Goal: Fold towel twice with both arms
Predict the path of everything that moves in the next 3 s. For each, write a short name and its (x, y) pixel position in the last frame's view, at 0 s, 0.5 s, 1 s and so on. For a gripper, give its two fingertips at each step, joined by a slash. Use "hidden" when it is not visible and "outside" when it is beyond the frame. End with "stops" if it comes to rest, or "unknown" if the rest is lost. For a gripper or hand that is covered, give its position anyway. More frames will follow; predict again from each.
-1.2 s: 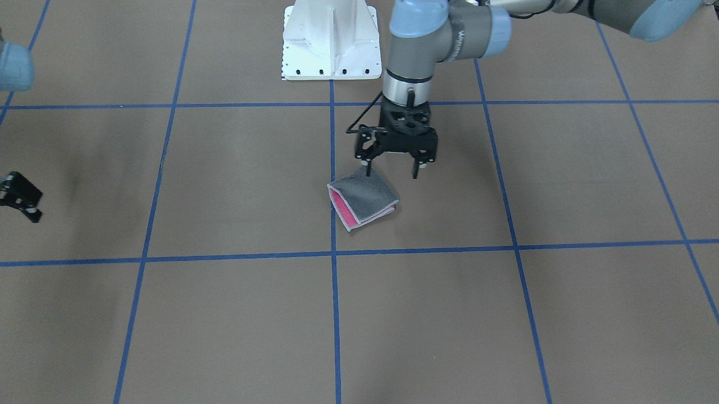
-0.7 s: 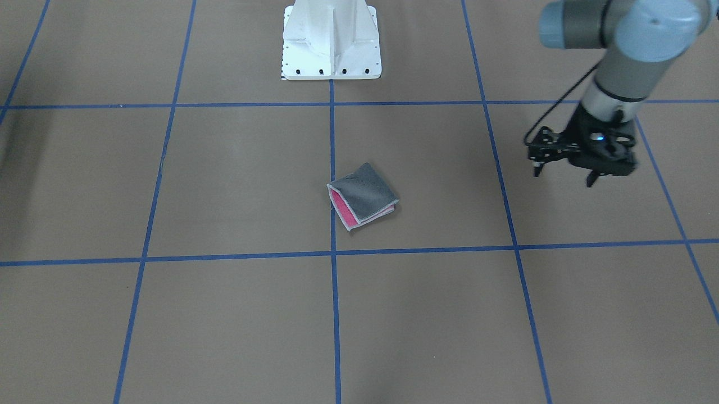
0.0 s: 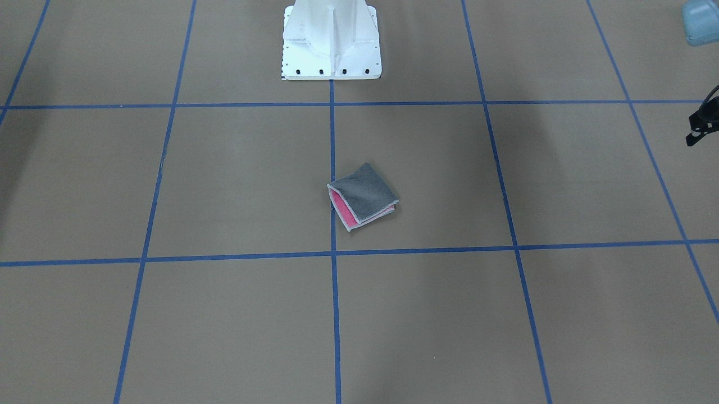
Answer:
robot's left gripper: outside/(686, 143) outside/(710, 123) outside stops

